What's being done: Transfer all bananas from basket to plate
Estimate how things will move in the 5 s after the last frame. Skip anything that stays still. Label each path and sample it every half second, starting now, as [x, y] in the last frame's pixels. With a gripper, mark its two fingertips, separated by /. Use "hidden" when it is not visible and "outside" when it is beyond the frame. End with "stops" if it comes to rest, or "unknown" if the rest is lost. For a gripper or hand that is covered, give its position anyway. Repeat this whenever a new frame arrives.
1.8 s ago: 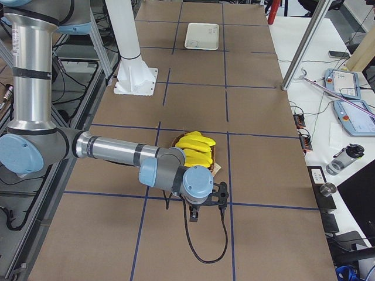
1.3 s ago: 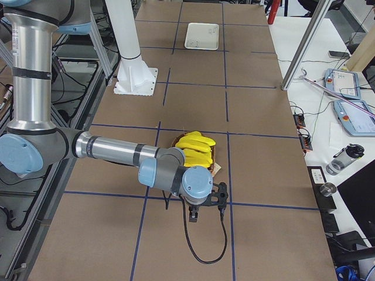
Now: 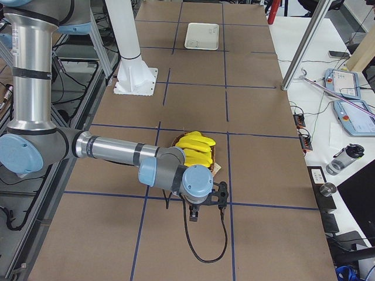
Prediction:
yellow banana: [192, 163] [192, 163] [192, 163] [192, 163] [192, 163] [192, 163] [192, 163] [192, 163] [194, 163] [195, 163] [201, 150]
robot's right gripper: [195, 190]/[194, 212] [200, 182]/[200, 205] [208, 172]/[209, 194] [204, 151]/[204, 171] [193, 147]/[192, 165] [189, 148]/[188, 165] [186, 152]/[185, 169] [181, 157]/[180, 173] [181, 159]/[180, 172] [184, 161]/[184, 168] [188, 156]/[188, 164]

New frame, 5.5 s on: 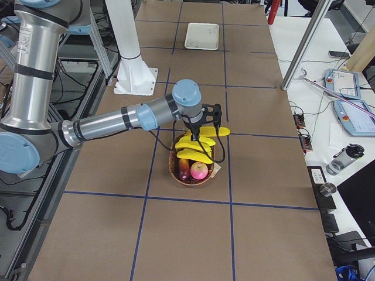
yellow banana: [208, 132] [206, 105] [205, 79] [203, 63] [200, 59] [197, 54] [195, 52] [195, 52] [195, 52] [199, 49] [201, 39]
robot's left gripper: outside/[206, 0] outside/[210, 2] [216, 16]/[218, 19] [215, 31]/[219, 30] [209, 38]/[215, 35] [202, 49]/[208, 45] [196, 54]/[201, 51] [194, 56]/[199, 53] [195, 57]/[197, 56] [199, 55]/[201, 54] [210, 42]/[211, 42]
robot's right gripper: [197, 130]/[197, 138] [208, 95]/[208, 102] [201, 72]/[201, 78] [192, 55]/[192, 61] [188, 51]/[187, 57] [185, 50]/[185, 56] [185, 49]/[184, 56] [185, 49]/[184, 55] [185, 48]/[184, 55] [186, 42]/[185, 57] [191, 45]/[190, 60]

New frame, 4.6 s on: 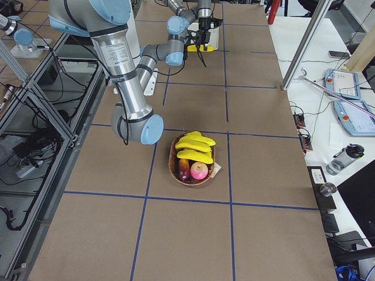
yellow banana: [200, 48] [201, 34] [201, 25] [201, 26] stops
robot's left gripper: [203, 53]/[205, 52] [209, 37]/[210, 37] [203, 28]/[204, 29] [203, 29]/[204, 30] [204, 28]/[205, 30] [205, 23]/[207, 27] [207, 17]/[210, 19] stops
robot's right gripper: [187, 42]/[186, 57] [193, 48]/[191, 63] [196, 53]/[194, 68] [196, 54]/[194, 69] [196, 54]/[194, 69] [198, 55]/[196, 70] [199, 73]/[197, 87] [193, 99]/[193, 114] [184, 120]/[185, 134] [182, 131]/[183, 145] [181, 136]/[182, 148]

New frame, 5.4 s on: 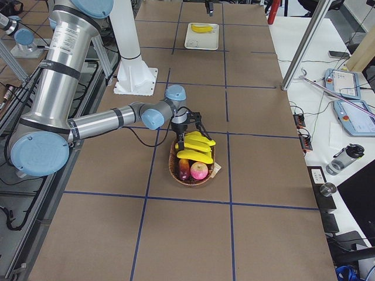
yellow banana: [193, 146] [193, 146] [193, 147] [194, 146] [196, 144] [198, 141] [202, 119] [208, 91] [203, 65] [201, 55] [198, 52]
robot's left gripper: [207, 15]/[210, 18] [207, 16]/[210, 18] [207, 16]/[210, 18] [207, 16]/[210, 18] [207, 15]/[210, 18] [207, 15]/[210, 18] [207, 15]/[210, 18] [211, 21]/[215, 23] [211, 33]/[216, 32] [202, 44]/[207, 41] [198, 51]/[203, 48]
robot's right gripper: [181, 138]/[182, 149] [181, 140]/[182, 150] [182, 142]/[182, 151] [182, 143]/[183, 151] [185, 144]/[185, 149] [188, 138]/[188, 144] [191, 116]/[190, 123] [200, 84]/[200, 90] [193, 60]/[193, 65] [190, 52]/[190, 57] [187, 49]/[187, 54]

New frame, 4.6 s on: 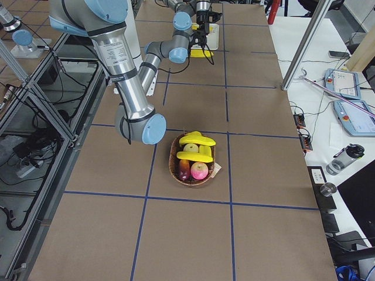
yellow banana: [200, 53] [197, 52] [196, 51] [197, 51] [199, 51] [200, 47] [201, 42] [201, 36] [202, 34] stops
robot's left gripper: [199, 47]/[204, 45] [198, 52]/[203, 49] [197, 56]/[200, 54] [198, 56]/[199, 55] [200, 56]/[202, 56] [205, 49]/[207, 50] [207, 36]/[207, 38] [207, 37]/[208, 39] [208, 33]/[209, 36] [207, 30]/[209, 36] [209, 28]/[211, 33]
robot's right gripper: [189, 50]/[189, 56] [186, 49]/[186, 54] [186, 47]/[186, 52] [186, 46]/[186, 53] [186, 41]/[187, 56] [191, 44]/[191, 59] [193, 48]/[193, 63] [194, 49]/[193, 63] [195, 48]/[194, 63] [195, 48]/[194, 63] [197, 61]/[195, 76]

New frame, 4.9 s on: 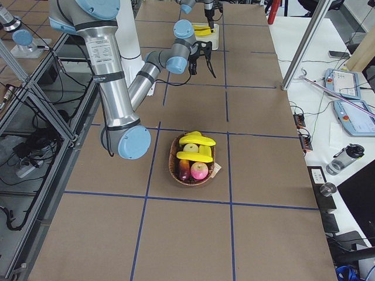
yellow banana: [197, 140] [197, 140] [197, 140] [197, 140] [198, 140] [202, 130] [207, 120] [211, 110] [207, 89] [202, 68] [199, 54]
robot's left gripper: [209, 28]/[211, 34] [209, 27]/[212, 32] [208, 30]/[212, 33] [208, 32]/[212, 34] [208, 32]/[212, 34] [208, 31]/[212, 34] [208, 31]/[212, 34] [207, 33]/[211, 36] [206, 41]/[210, 42] [201, 45]/[206, 43] [197, 49]/[201, 46]
robot's right gripper: [197, 58]/[195, 72] [196, 88]/[192, 103] [193, 115]/[188, 128] [193, 128]/[188, 140] [192, 132]/[187, 143] [192, 135]/[188, 144] [194, 132]/[192, 138] [202, 108]/[201, 114] [198, 73]/[198, 79] [192, 58]/[193, 64] [189, 53]/[189, 59]

